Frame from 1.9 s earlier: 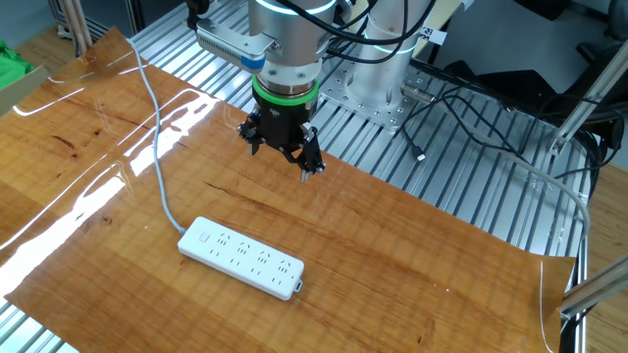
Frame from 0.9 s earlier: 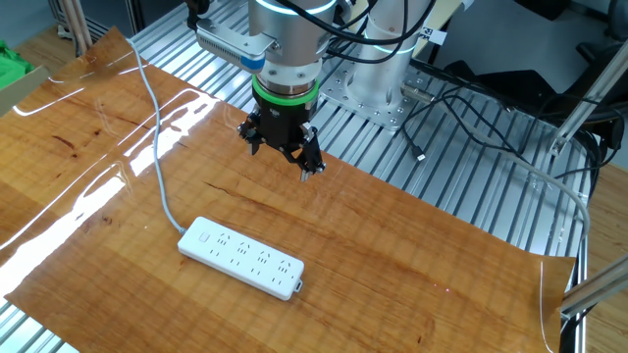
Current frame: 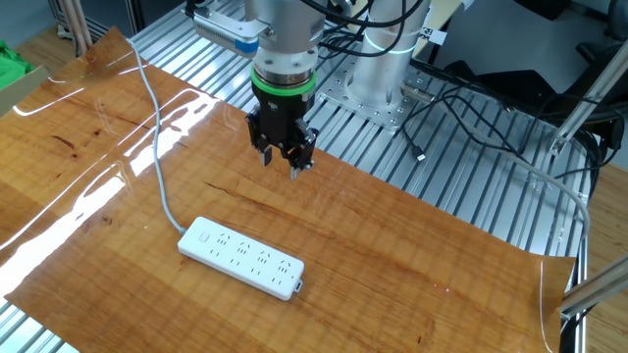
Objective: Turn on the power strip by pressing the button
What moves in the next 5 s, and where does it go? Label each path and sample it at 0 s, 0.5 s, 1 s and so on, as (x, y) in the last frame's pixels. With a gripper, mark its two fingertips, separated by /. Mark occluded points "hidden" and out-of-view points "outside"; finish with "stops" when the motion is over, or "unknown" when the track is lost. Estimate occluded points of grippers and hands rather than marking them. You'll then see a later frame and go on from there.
gripper: (296, 175)/(266, 160) (285, 174)/(275, 169) (278, 177)/(278, 177) (273, 185)/(273, 185) (262, 194)/(262, 194) (249, 200)/(249, 200) (237, 202)/(237, 202) (228, 206)/(228, 206) (218, 210)/(218, 210) (202, 217)/(202, 217) (201, 217)/(201, 217)

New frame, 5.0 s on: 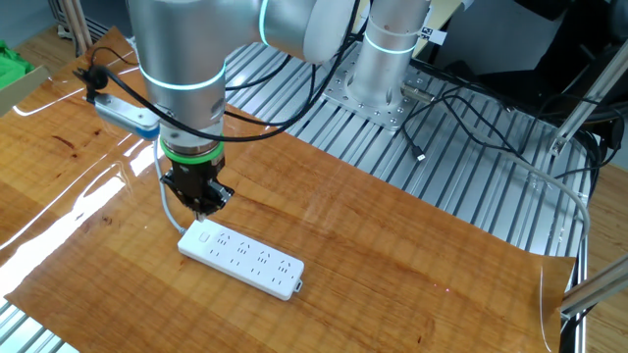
gripper: (201, 217)/(201, 217) (203, 217)/(203, 217) (202, 218)/(202, 218) (204, 217)/(204, 217) (203, 217)/(203, 217) (207, 218)/(207, 218) (207, 228)/(207, 228) (207, 229)/(207, 229) (204, 229)/(204, 229) (207, 231)/(201, 228) (204, 230)/(195, 226)

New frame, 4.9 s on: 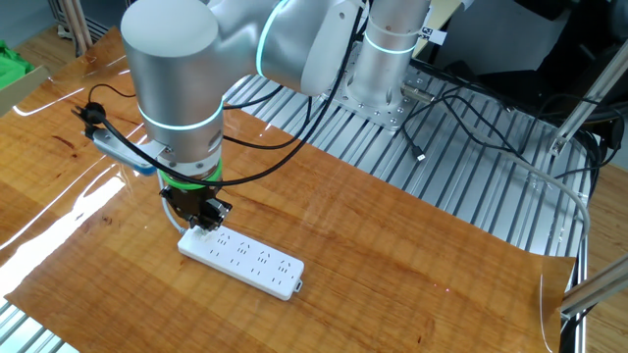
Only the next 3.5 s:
gripper: (205, 230)/(197, 226) (204, 231)/(196, 227) (204, 232)/(195, 227) (205, 232)/(187, 222) (204, 233)/(187, 224) (204, 238)/(187, 229) (204, 229)/(186, 220) (204, 223)/(186, 215)

